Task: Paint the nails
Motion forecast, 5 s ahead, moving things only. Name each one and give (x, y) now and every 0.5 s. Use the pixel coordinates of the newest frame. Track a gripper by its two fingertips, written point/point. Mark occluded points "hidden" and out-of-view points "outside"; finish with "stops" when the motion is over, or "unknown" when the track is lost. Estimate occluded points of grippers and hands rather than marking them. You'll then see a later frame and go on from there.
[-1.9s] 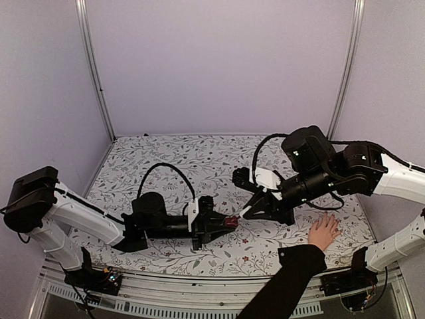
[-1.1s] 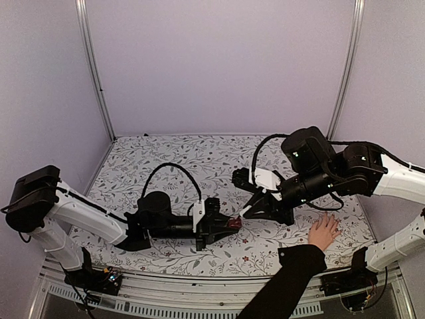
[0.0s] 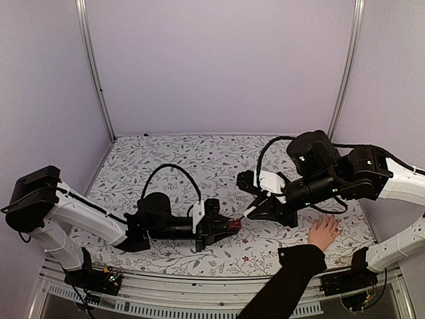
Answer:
red nail polish bottle: (234, 225) (234, 225) (235, 224) (236, 225) (236, 229) (236, 229) (235, 229) (236, 227) (234, 220) (235, 215) (237, 223)
white nail polish brush cap: (248, 212) (248, 212) (248, 213) (247, 216) (245, 219) (245, 220) (245, 220) (243, 222) (242, 213) (243, 207) (241, 216)
robot's left gripper: (236, 224)/(237, 231) (237, 224)/(237, 231) (237, 223)/(238, 230) (239, 224)/(240, 231) (239, 228)/(240, 234) (238, 227)/(239, 234) (240, 226)/(240, 233) (240, 227)/(241, 234) (238, 217)/(240, 224) (239, 212)/(241, 219) (239, 219)/(238, 227)
robot's right gripper: (249, 216)/(249, 211) (249, 216)/(249, 211) (248, 218)/(248, 213) (247, 221)/(247, 216) (245, 224)/(245, 219) (245, 224)/(245, 219) (245, 225)/(245, 220) (243, 227)/(243, 222) (239, 221)/(241, 212) (239, 218)/(245, 192) (249, 221)/(249, 187)

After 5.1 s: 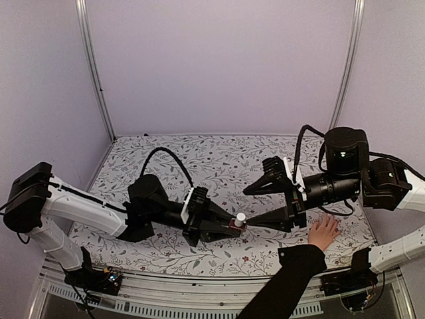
red nail polish bottle: (238, 225) (237, 233) (236, 236) (232, 222) (228, 195) (227, 178) (229, 175) (237, 189) (241, 212) (240, 220) (238, 217)
white nail polish brush cap: (240, 219) (239, 226) (238, 228) (234, 213) (230, 185) (229, 167) (232, 163) (240, 179) (243, 202) (242, 209) (240, 205)
robot's left gripper: (242, 224)/(239, 232) (243, 236)/(239, 244) (242, 234)/(238, 242) (236, 224)/(233, 231) (231, 191)/(232, 198) (229, 174)/(233, 178) (231, 171)/(235, 175) (239, 182)/(241, 188) (246, 215)/(243, 222) (245, 221)/(241, 228) (243, 216)/(239, 222)
robot's right gripper: (247, 222)/(244, 193) (243, 232)/(237, 213) (238, 236)/(234, 227) (229, 223)/(228, 217) (226, 187)/(227, 182) (224, 167)/(227, 164) (226, 167)/(233, 160) (244, 174)/(255, 150) (245, 211)/(241, 187) (241, 219)/(239, 211) (238, 213)/(237, 208)

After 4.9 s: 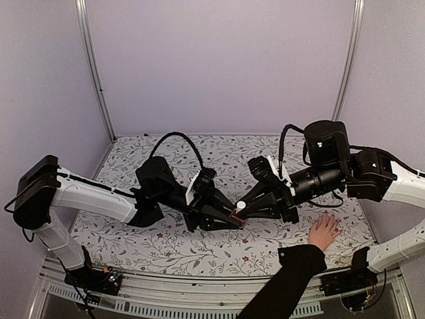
red nail polish bottle: (238, 219) (236, 200) (232, 174) (234, 179) (236, 199) (238, 216) (237, 215) (234, 197) (228, 176) (229, 174) (235, 188)
white nail polish brush cap: (240, 207) (237, 189) (234, 163) (238, 168) (241, 189) (243, 207) (241, 204) (236, 185) (231, 165) (232, 163) (239, 179)
robot's left gripper: (243, 217)/(239, 223) (240, 198)/(239, 205) (233, 173)/(236, 178) (236, 175)/(239, 180) (240, 198)/(239, 205) (243, 217)/(239, 224) (242, 216)/(239, 223) (237, 196)/(237, 202) (230, 175)/(233, 180) (229, 171)/(232, 176) (239, 184)/(240, 190)
robot's right gripper: (238, 214)/(237, 209) (234, 195)/(234, 191) (228, 167)/(231, 165) (231, 174)/(240, 165) (243, 199)/(245, 178) (242, 215)/(238, 201) (238, 211)/(237, 206) (233, 190)/(234, 185) (226, 166)/(228, 164) (226, 162)/(229, 159) (235, 171)/(247, 149)

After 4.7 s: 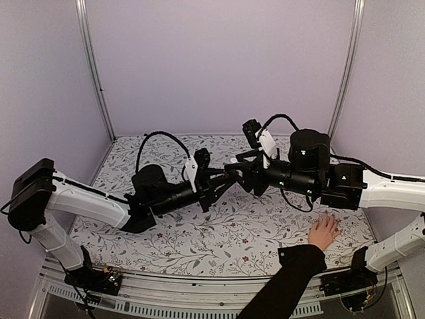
red nail polish bottle: (230, 174) (240, 201) (237, 214) (234, 213) (230, 184) (224, 170) (221, 167) (228, 174) (236, 199) (243, 221) (240, 215)
white nail polish brush cap: (233, 163) (244, 193) (241, 207) (237, 203) (232, 173) (226, 159) (224, 155) (232, 163) (239, 188) (246, 209) (243, 204)
robot's left gripper: (232, 173)/(235, 178) (243, 201)/(242, 208) (242, 216)/(238, 223) (241, 214)/(237, 221) (234, 185)/(234, 192) (226, 164)/(230, 169) (223, 164)/(228, 168) (231, 167)/(235, 172) (245, 200)/(244, 207) (246, 219)/(242, 226) (244, 214)/(241, 220)
robot's right gripper: (226, 167)/(237, 157) (241, 195)/(243, 169) (241, 219)/(235, 203) (235, 211)/(234, 207) (227, 181)/(228, 177) (221, 158)/(223, 155) (219, 157)/(223, 155) (230, 170)/(242, 156) (236, 200)/(240, 178) (238, 214)/(236, 203) (235, 210)/(234, 205)

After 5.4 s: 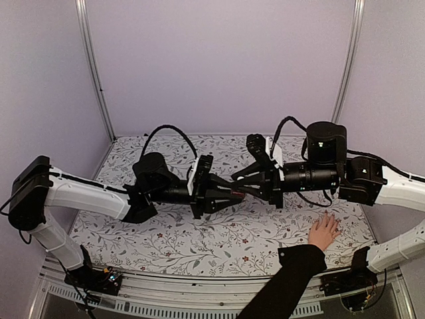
red nail polish bottle: (238, 193) (237, 176) (237, 167) (238, 178) (234, 210) (233, 220) (231, 218) (229, 192) (229, 167) (228, 159) (229, 159)
white nail polish brush cap: (240, 181) (240, 164) (240, 155) (243, 168) (236, 201) (235, 210) (233, 207) (231, 181) (230, 157) (231, 149) (233, 148)
robot's left gripper: (242, 192)/(242, 199) (241, 163)/(245, 168) (239, 162)/(244, 167) (242, 175)/(245, 182) (240, 211)/(237, 218) (239, 226)/(234, 233) (237, 220)/(232, 226) (233, 190)/(232, 197) (231, 166)/(235, 172) (230, 157)/(235, 161) (231, 157)/(236, 161)
robot's right gripper: (231, 185)/(232, 180) (231, 154)/(234, 151) (232, 154)/(236, 150) (234, 172)/(244, 151) (245, 209)/(240, 183) (240, 225)/(233, 210) (234, 214)/(232, 209) (229, 185)/(230, 180) (227, 160)/(229, 157) (228, 150)/(231, 148) (227, 153)/(233, 148)

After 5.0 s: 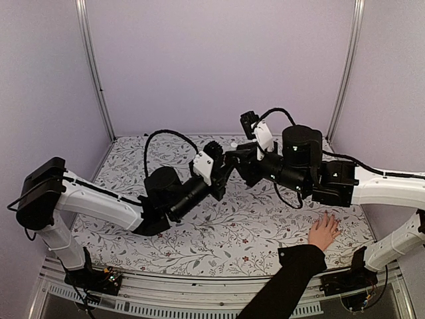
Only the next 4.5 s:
red nail polish bottle: (229, 159) (234, 175) (232, 203) (230, 222) (229, 213) (229, 188) (230, 166) (234, 161) (236, 170) (230, 181)
white nail polish brush cap: (233, 148) (240, 166) (236, 195) (233, 213) (232, 204) (231, 178) (231, 156) (236, 150) (241, 159) (231, 172)
robot's left gripper: (231, 156)/(237, 161) (237, 170)/(240, 177) (235, 211)/(231, 218) (234, 223)/(228, 230) (234, 219)/(229, 226) (232, 194)/(231, 201) (233, 166)/(236, 171) (235, 157)/(240, 161) (242, 167)/(246, 173) (233, 185)/(232, 192)
robot's right gripper: (226, 154)/(234, 149) (239, 173)/(253, 149) (245, 215)/(241, 184) (233, 220)/(229, 208) (229, 214)/(228, 210) (226, 189)/(226, 185) (227, 157)/(229, 154) (230, 149)/(233, 147) (226, 163)/(240, 150) (241, 185)/(248, 161)

